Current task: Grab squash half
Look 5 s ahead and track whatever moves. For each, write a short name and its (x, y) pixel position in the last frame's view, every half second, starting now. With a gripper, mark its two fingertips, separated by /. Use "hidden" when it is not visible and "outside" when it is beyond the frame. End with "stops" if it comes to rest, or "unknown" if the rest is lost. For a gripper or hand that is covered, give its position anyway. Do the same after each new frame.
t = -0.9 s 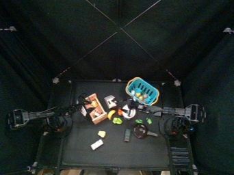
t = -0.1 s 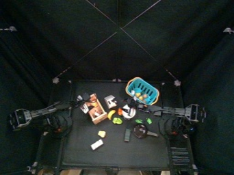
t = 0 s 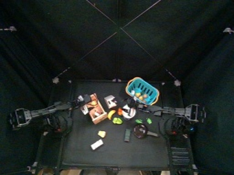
left gripper: (90, 115)/(95, 107) (95, 114)/(98, 109) (94, 111)/(98, 108) (94, 109)/(97, 106) (94, 108)/(97, 104) stops

